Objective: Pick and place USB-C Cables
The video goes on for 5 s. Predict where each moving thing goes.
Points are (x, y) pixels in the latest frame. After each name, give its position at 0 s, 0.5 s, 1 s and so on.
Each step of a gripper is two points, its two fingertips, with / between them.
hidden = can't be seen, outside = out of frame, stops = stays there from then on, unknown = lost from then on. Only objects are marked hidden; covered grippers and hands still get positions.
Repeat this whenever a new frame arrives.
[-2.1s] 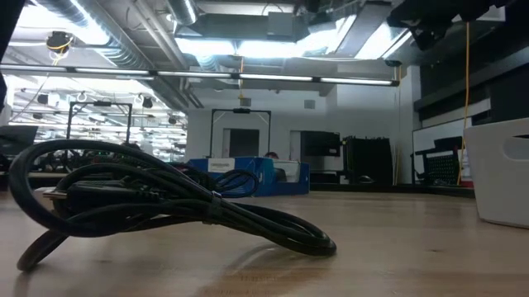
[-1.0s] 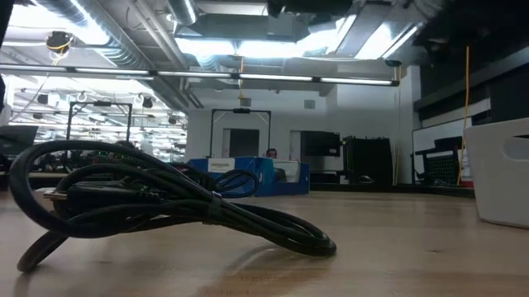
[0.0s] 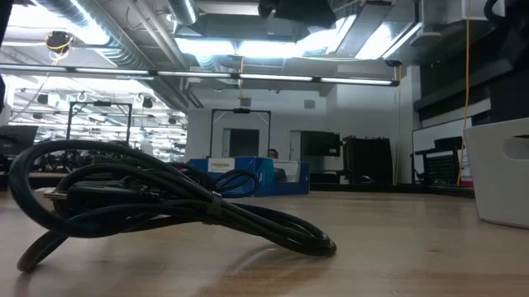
bundled black cable: (192, 181) (192, 181) (192, 181) (192, 181) (192, 181) (192, 181) (207, 153) (246, 80) (295, 49) (350, 45) hidden
robot's left gripper: (332, 26)/(335, 24) (272, 83)/(273, 83) (188, 98)/(189, 93) (208, 99)/(210, 94) (181, 143)/(185, 139) (153, 169)/(156, 175) (134, 207)/(134, 215) (206, 126)/(206, 126) (310, 59)/(310, 59) (352, 65)/(353, 65) (357, 38)/(364, 34)
robot's right gripper: outside outside outside/(422, 6) outside/(420, 11) (451, 1)/(424, 20) (452, 7)/(426, 26) (452, 9)/(427, 29) (452, 8)/(427, 28) outside/(398, 9) outside outside

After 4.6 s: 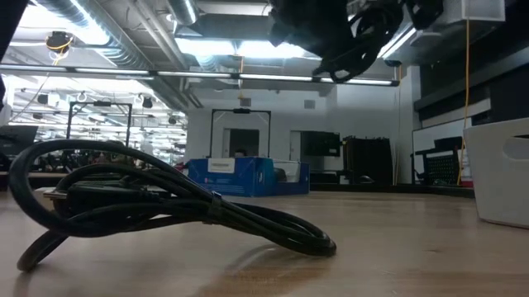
robot's left gripper: (357, 67)/(357, 67) (347, 25)/(355, 20) (287, 35)/(292, 35) (278, 46)/(282, 48) (277, 46)/(281, 48) (278, 45)/(281, 47) (280, 43)/(284, 45) (294, 64)/(296, 56) (263, 150)/(273, 138) (202, 187)/(205, 181) (156, 196)/(158, 189)
robot's right gripper: outside outside outside outside outside outside outside (489, 49)/(487, 58) (499, 55)/(496, 63) (502, 78)/(498, 84) (525, 100)/(519, 105)

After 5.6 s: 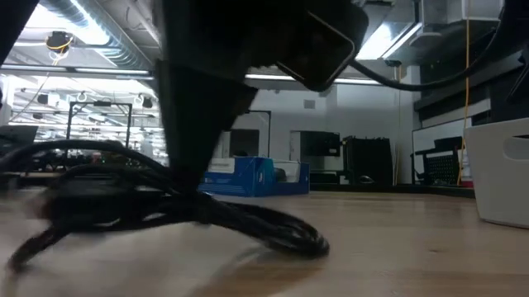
bundled thick black cable: (151, 206) (193, 175) (235, 143) (306, 101) (396, 53) (412, 44) (410, 47) (429, 45) hidden (521, 136) (501, 131)
robot's left gripper: (176, 186)/(180, 170) (148, 207)/(145, 197) (170, 244)/(170, 244) (395, 49)/(396, 48) (419, 52)/(420, 52) (420, 49)/(421, 49) (420, 53)/(421, 52) (397, 50)/(404, 48) (328, 41)/(333, 42) (315, 46)/(320, 46) (312, 53)/(317, 53)
robot's right gripper: (526, 100)/(520, 105) outside/(526, 107) outside/(526, 107) outside/(523, 109) (496, 58)/(487, 63) (464, 18)/(453, 31) (435, 22)/(431, 35) (438, 32)/(437, 33) outside outside outside

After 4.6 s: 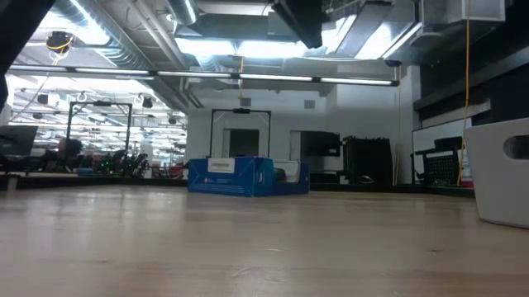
bundled thick black cable: (521, 136) (497, 129) (492, 128) (492, 128) (499, 130) (506, 132) (510, 137) (516, 148) (508, 144) stops
robot's left gripper: (314, 48)/(318, 48) (312, 53)/(317, 54) (350, 113)/(355, 111) (426, 126)/(435, 123) (504, 69)/(521, 61) (444, 115)/(455, 114) (487, 120)/(500, 117) outside (410, 46)/(419, 44) (241, 43)/(242, 41) (134, 73)/(129, 72)
robot's right gripper: outside outside outside (496, 92)/(499, 93) (486, 89)/(490, 91) (487, 89)/(490, 91) (479, 84)/(483, 86) (472, 79)/(476, 82) (478, 84)/(482, 86) (488, 86)/(491, 89) (488, 86)/(491, 90)

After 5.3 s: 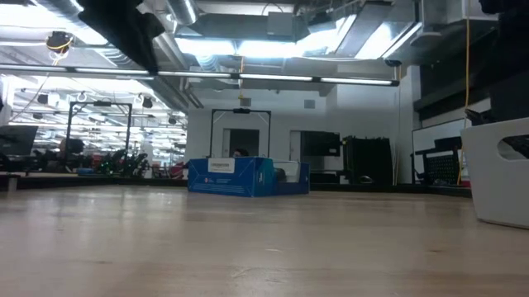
white plastic basket: (503, 172) (503, 172) (503, 172) (503, 172) (510, 172) (522, 164) (527, 157) stops
robot's left gripper: (158, 72)/(152, 69) (148, 85)/(140, 81) (136, 84)/(128, 80) (136, 82)/(128, 79) (135, 85)/(127, 82) (136, 86)/(128, 82) (136, 86)/(128, 83) (135, 90)/(127, 86) (133, 99)/(125, 95) stops
robot's right gripper: (483, 82)/(486, 87) (471, 74)/(474, 80) (463, 68)/(467, 74) (422, 54)/(424, 64) (441, 119)/(441, 126) (514, 128)/(504, 138) (525, 99)/(512, 110) outside outside outside/(525, 126) outside

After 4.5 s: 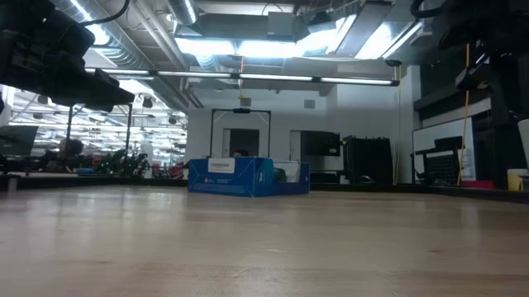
robot's left gripper: (133, 98)/(125, 95) (133, 98)/(125, 95) (133, 98)/(125, 95) (133, 98)/(125, 95) (133, 98)/(125, 95) (133, 98)/(125, 95) (136, 100)/(130, 97) (138, 101)/(133, 97) (141, 100)/(137, 96) (145, 104)/(142, 101) (145, 103)/(142, 101)
robot's right gripper: outside/(525, 126) outside outside outside outside outside outside outside outside outside outside

